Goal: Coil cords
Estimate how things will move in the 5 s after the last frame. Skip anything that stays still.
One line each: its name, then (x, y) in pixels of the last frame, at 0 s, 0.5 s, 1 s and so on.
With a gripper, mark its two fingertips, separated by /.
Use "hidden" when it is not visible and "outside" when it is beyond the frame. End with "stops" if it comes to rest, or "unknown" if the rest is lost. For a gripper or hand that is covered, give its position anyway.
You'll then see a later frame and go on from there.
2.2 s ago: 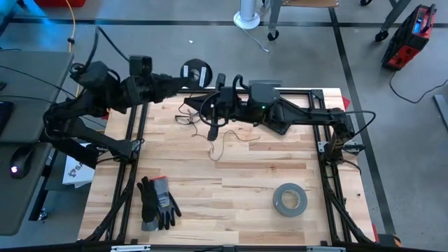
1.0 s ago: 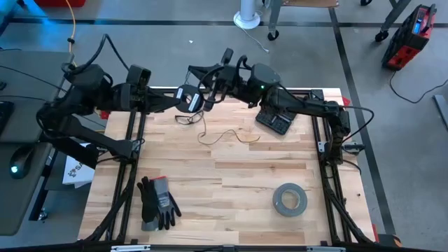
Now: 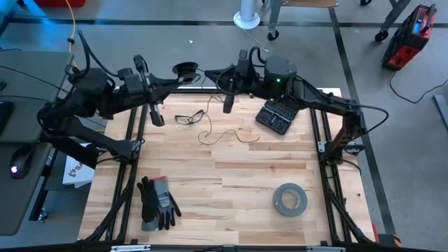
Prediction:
black wire spool: (186, 73) (182, 69) (181, 68) (181, 68) (183, 68) (186, 67) (192, 73) (195, 81) (194, 73) (201, 82) (194, 93)
thin yellowish cord: (216, 123) (214, 124) (214, 124) (214, 124) (213, 125) (212, 128) (211, 131) (211, 132) (210, 131) (212, 131) (213, 129)
robot's left gripper: (180, 82)/(180, 82) (176, 78)/(176, 78) (176, 78)/(176, 78) (176, 78)/(176, 78) (176, 78)/(176, 78) (181, 73)/(181, 73) (182, 76)/(182, 76) (189, 88)/(189, 88) (185, 75)/(185, 75) (194, 86)/(194, 86) (186, 97)/(186, 97)
robot's right gripper: (205, 72)/(205, 72) (204, 92)/(206, 85) (202, 96)/(203, 89) (203, 97)/(204, 94) (204, 97)/(205, 95) (192, 110)/(192, 110) (180, 103)/(180, 103) (179, 99)/(179, 98) (179, 101)/(179, 101) (179, 91)/(179, 91) (182, 77)/(182, 77)

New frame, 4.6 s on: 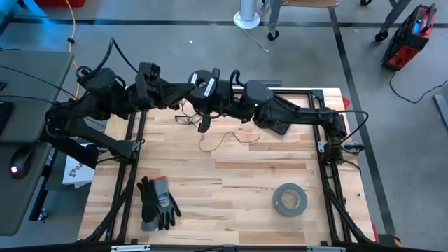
black wire spool: (202, 84) (192, 95) (183, 82) (180, 73) (184, 72) (187, 79) (193, 93) (195, 82) (197, 72) (190, 64) (177, 63)
robot's left gripper: (194, 87)/(194, 87) (183, 98)/(183, 98) (171, 96)/(171, 96) (178, 79)/(178, 79) (178, 81)/(178, 82) (181, 90)/(182, 90) (185, 100)/(185, 100) (196, 101)/(196, 101) (195, 86)/(195, 86) (188, 69)/(188, 69) (168, 72)/(168, 72)
robot's right gripper: (179, 90)/(179, 90) (183, 73)/(183, 73) (189, 63)/(189, 63) (196, 69)/(196, 69) (208, 82)/(211, 75) (217, 91)/(219, 82) (221, 81)/(221, 76) (218, 90)/(218, 90) (221, 119)/(221, 119) (215, 133)/(215, 133) (217, 105)/(217, 105)

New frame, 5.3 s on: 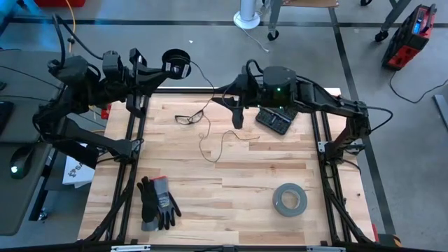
black wire spool: (176, 64) (182, 65) (181, 62) (180, 60) (187, 65) (196, 73) (198, 73) (201, 73) (199, 67) (196, 58) (206, 65)
robot's left gripper: (170, 72)/(170, 72) (175, 73)/(175, 73) (173, 70)/(173, 70) (173, 70)/(173, 70) (185, 71)/(185, 71) (187, 76)/(187, 76) (174, 64)/(174, 64) (188, 67)/(187, 67) (189, 69)/(189, 69) (186, 59)/(186, 59) (199, 68)/(199, 68)
robot's right gripper: (212, 100)/(214, 93) (211, 94)/(215, 86) (211, 92)/(214, 87) (212, 90)/(213, 87) (190, 108)/(190, 108) (185, 102)/(185, 102) (188, 105)/(188, 105) (184, 106)/(184, 106) (183, 103)/(183, 103) (183, 105)/(183, 105) (183, 96)/(183, 96)

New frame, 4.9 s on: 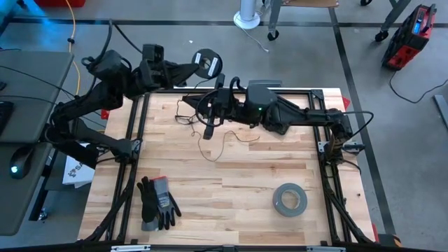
black wire spool: (207, 64) (202, 68) (201, 67) (202, 72) (199, 82) (193, 92) (191, 100) (187, 90) (183, 80) (181, 75) (181, 74)
thin yellowish cord: (209, 128) (210, 127) (209, 128) (210, 129) (211, 129) (213, 126) (214, 130) (215, 129) (216, 127) stops
robot's left gripper: (197, 66)/(197, 66) (198, 74)/(198, 74) (195, 73)/(195, 73) (192, 71)/(192, 71) (194, 88)/(194, 88) (184, 95)/(184, 95) (183, 102)/(183, 102) (179, 90)/(179, 90) (177, 88)/(177, 88) (176, 84)/(176, 84) (175, 83)/(176, 83)
robot's right gripper: (183, 98)/(183, 98) (184, 93)/(184, 93) (184, 88)/(184, 88) (180, 87)/(180, 87) (183, 76)/(183, 76) (191, 58)/(191, 58) (193, 67)/(193, 67) (200, 69)/(200, 69) (202, 89)/(204, 82) (207, 99)/(210, 91) (206, 97)/(209, 89)

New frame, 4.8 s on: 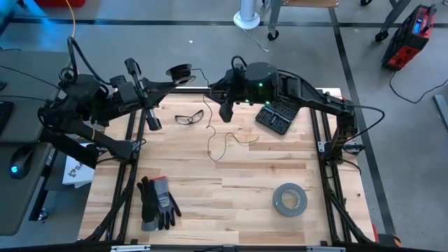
black wire spool: (181, 74) (181, 74) (181, 74) (181, 73) (186, 72) (195, 81) (196, 86) (190, 104) (191, 102) (190, 91) (188, 80)
thin yellowish cord: (218, 125) (218, 125) (217, 125) (217, 125) (211, 129) (209, 123) (209, 133) (206, 128) (209, 136) (210, 134) (210, 132)
robot's left gripper: (176, 84)/(176, 84) (176, 83)/(176, 83) (176, 84)/(176, 84) (176, 84)/(176, 84) (179, 78)/(179, 78) (186, 83)/(185, 83) (188, 90)/(188, 90) (183, 108)/(183, 108) (182, 105)/(182, 105) (182, 91)/(182, 91) (180, 83)/(180, 83)
robot's right gripper: (206, 96)/(209, 88) (205, 97)/(208, 90) (205, 95)/(207, 89) (206, 94)/(206, 92) (188, 107)/(188, 107) (179, 101)/(179, 101) (179, 88)/(179, 88) (183, 73)/(183, 73) (196, 72)/(196, 71) (219, 95)/(220, 93) (206, 121)/(207, 113)

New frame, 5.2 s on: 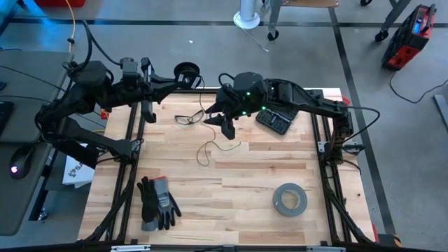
black wire spool: (188, 76) (187, 73) (186, 73) (188, 73) (193, 77) (179, 68) (171, 67) (173, 70) (179, 63) (190, 70) (187, 61)
thin yellowish cord: (211, 132) (210, 131) (205, 130) (199, 130) (197, 130) (194, 128) stops
robot's left gripper: (180, 82)/(180, 82) (180, 80)/(180, 80) (178, 75)/(178, 76) (176, 75)/(176, 75) (185, 81)/(185, 81) (173, 71)/(173, 71) (157, 66)/(157, 66) (165, 77)/(165, 77) (171, 68)/(171, 68) (182, 73)/(182, 73) (181, 62)/(181, 62)
robot's right gripper: (205, 122)/(206, 114) (207, 118)/(207, 115) (201, 118)/(201, 118) (177, 114)/(177, 114) (174, 110)/(174, 110) (174, 116)/(174, 116) (177, 113)/(177, 113) (182, 100)/(182, 100) (180, 107)/(180, 107) (178, 119)/(178, 119) (183, 139)/(183, 139)

